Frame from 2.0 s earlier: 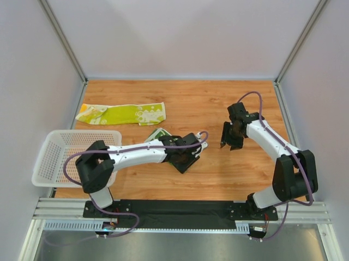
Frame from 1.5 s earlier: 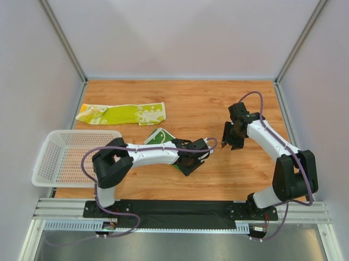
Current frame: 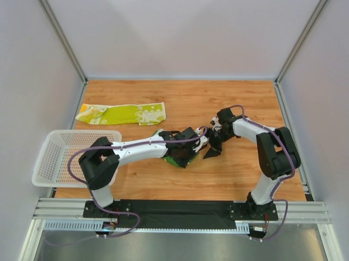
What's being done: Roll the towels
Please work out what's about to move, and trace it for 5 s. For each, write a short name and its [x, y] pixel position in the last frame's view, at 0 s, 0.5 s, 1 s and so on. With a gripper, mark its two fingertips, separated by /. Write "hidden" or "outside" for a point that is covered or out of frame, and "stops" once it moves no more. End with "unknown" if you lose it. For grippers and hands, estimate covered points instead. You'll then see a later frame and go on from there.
green patterned towel: [172, 150] [175, 152] [175, 152] [174, 153] [172, 153] [169, 153] stops
robot's left gripper: [186, 166]/[186, 166] [185, 167]/[185, 167] [184, 166]/[184, 166] [182, 170]/[182, 170] [177, 166]/[177, 166] [170, 165]/[170, 165] [166, 170]/[166, 170] stops
robot's right gripper: [195, 152]/[203, 158] [193, 157]/[198, 161] [195, 155]/[195, 155] [197, 144]/[204, 148] [202, 138]/[210, 141] [195, 142]/[200, 144] [183, 156]/[184, 156] [181, 161]/[182, 161] [177, 160]/[177, 160] [176, 160]/[177, 160] [182, 158]/[182, 158]

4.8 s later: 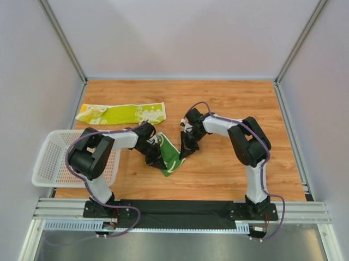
green patterned towel: [166, 153] [167, 153] [169, 152] [173, 145] [174, 143] [174, 143] [174, 143] [174, 144] [172, 144] stops
robot's left gripper: [166, 170]/[166, 170] [167, 169]/[167, 169] [169, 168]/[169, 168] [177, 158]/[177, 158] [178, 156]/[178, 156] [178, 156]/[178, 156] [163, 157]/[165, 156] [174, 149]/[179, 152] [181, 155]/[186, 159] [177, 158]/[182, 163] [177, 158]/[179, 160]
robot's right gripper: [181, 159]/[181, 159] [185, 156]/[185, 156] [197, 154]/[207, 156] [188, 156]/[197, 160] [184, 149]/[191, 153] [185, 149]/[186, 150] [187, 148]/[188, 148] [185, 149]/[186, 150] [185, 152]/[186, 152] stops

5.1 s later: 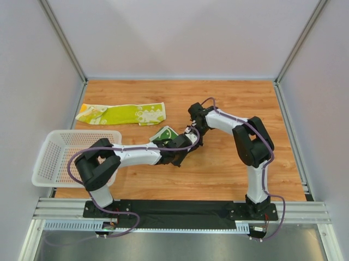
green patterned towel: [170, 145] [172, 149] [175, 153] [175, 155] [171, 154] [169, 154] [169, 148] [169, 146] [178, 143] [186, 142] [190, 142]
robot's left gripper: [178, 159]/[179, 159] [185, 164]/[185, 164] [185, 164]/[185, 164] [178, 164]/[179, 164] [170, 167]/[170, 167] [170, 167]/[170, 167] [171, 163]/[172, 162] [172, 160]/[173, 159] [179, 156]/[180, 155] [172, 158]/[175, 158] [172, 151]/[176, 154]
robot's right gripper: [185, 153]/[186, 154] [188, 152]/[196, 155] [196, 153]/[197, 153] [205, 145]/[212, 148] [198, 146]/[206, 150] [180, 150]/[188, 153] [174, 153]/[181, 156] [177, 150]/[178, 151] [188, 149]/[191, 149] [195, 146]/[197, 147] [197, 145]/[200, 146]

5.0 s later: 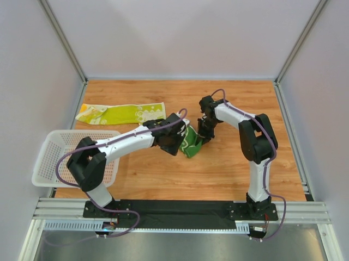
green patterned towel: [190, 142] hidden [188, 142] [186, 142] [187, 142] [188, 147] [189, 148] [185, 150] [183, 147] stops
robot's left gripper: [172, 151]/[177, 154] [188, 152]/[196, 161] [188, 154]/[195, 162] [187, 153]/[192, 159] [187, 154]/[189, 156] [188, 155]/[189, 157] [186, 156]/[188, 157] [183, 159]/[185, 160] [181, 156]/[182, 156] stops
robot's right gripper: [197, 145]/[200, 146] [195, 147]/[197, 147] [194, 148]/[196, 148] [193, 148]/[195, 148] [193, 148]/[197, 149] [196, 148]/[202, 149] [207, 144]/[213, 145] [212, 141]/[218, 142] [197, 143]/[206, 148] [188, 145]/[197, 150] [191, 147]/[192, 148]

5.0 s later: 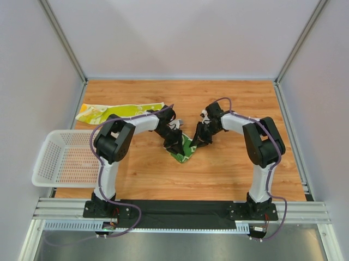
green patterned towel: [182, 147] [182, 145] [182, 146] [182, 147] [182, 147] [182, 147] [184, 148] [188, 154] stops
robot's left gripper: [181, 156]/[184, 155] [172, 151]/[178, 151] [175, 145]/[184, 150] [182, 153]/[189, 160] [180, 154]/[188, 161] [179, 153]/[183, 157] [182, 156]/[183, 156] [186, 163]/[187, 163] [184, 160]/[185, 160] stops
robot's right gripper: [191, 147]/[192, 148] [191, 146]/[192, 147] [192, 146]/[194, 147] [192, 147]/[194, 147] [192, 147]/[194, 147] [191, 146]/[193, 147] [192, 146]/[197, 147] [209, 139]/[214, 140] [204, 143]/[209, 145] [191, 147]/[196, 149] [190, 146]/[199, 150]

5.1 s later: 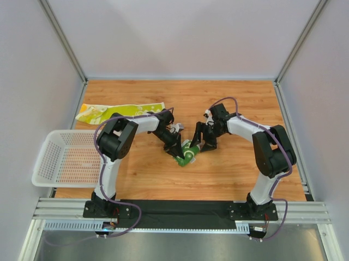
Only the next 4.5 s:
robot's left gripper: [183, 160]/[183, 159] [183, 160]/[183, 160] [176, 157]/[180, 156] [172, 148]/[180, 152] [181, 150]/[188, 155] [181, 157]/[188, 162] [179, 152]/[189, 161] [180, 151]/[182, 153] [182, 152]/[184, 153] [183, 156]/[184, 156]
robot's right gripper: [190, 147]/[200, 151] [191, 151]/[194, 152] [190, 151]/[193, 152] [191, 150]/[193, 151] [191, 150]/[194, 151] [191, 150]/[194, 151] [190, 148]/[193, 149] [189, 144]/[192, 145] [196, 135]/[204, 138] [204, 133]/[212, 137]

